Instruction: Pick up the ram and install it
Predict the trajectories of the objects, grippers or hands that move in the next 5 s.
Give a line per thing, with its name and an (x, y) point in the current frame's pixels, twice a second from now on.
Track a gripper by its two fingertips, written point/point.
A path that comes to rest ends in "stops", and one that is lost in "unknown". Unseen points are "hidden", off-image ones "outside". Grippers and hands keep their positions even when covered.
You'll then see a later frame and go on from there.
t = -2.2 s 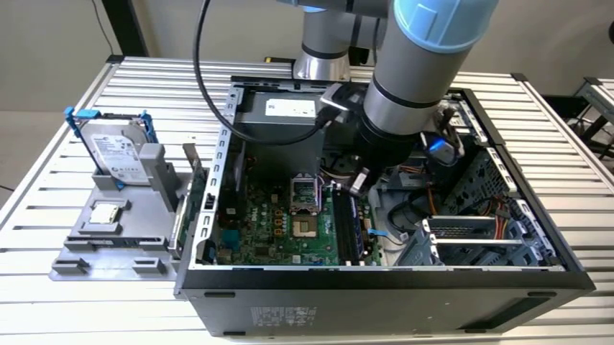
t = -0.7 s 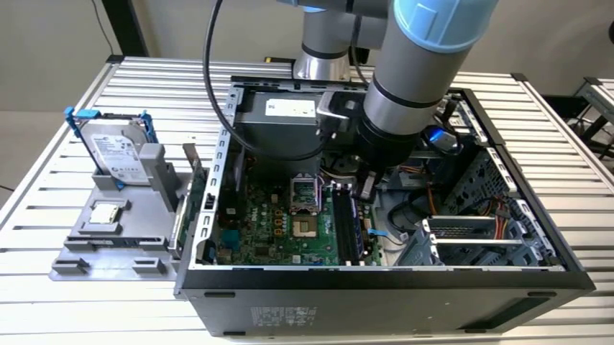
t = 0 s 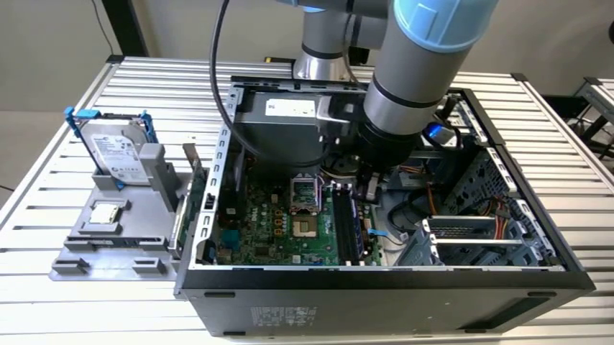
gripper: (358, 197)/(358, 197) (358, 197)/(358, 197) (357, 197)/(357, 197) (357, 199)/(357, 199) (358, 202)/(358, 202) (358, 203)/(358, 203) (358, 207)/(358, 207) (357, 210)/(357, 210) (356, 213)/(356, 213) (356, 213)/(356, 213) (358, 208)/(358, 208)

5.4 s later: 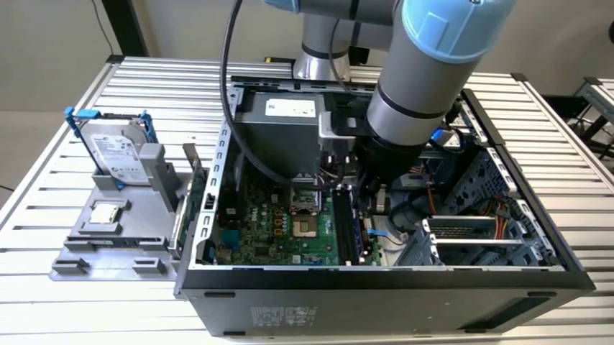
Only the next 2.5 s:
gripper: (359, 205)/(359, 205) (360, 202)/(360, 202) (362, 197)/(362, 197) (365, 191)/(365, 191) (367, 184)/(367, 184) (368, 182)/(368, 182)

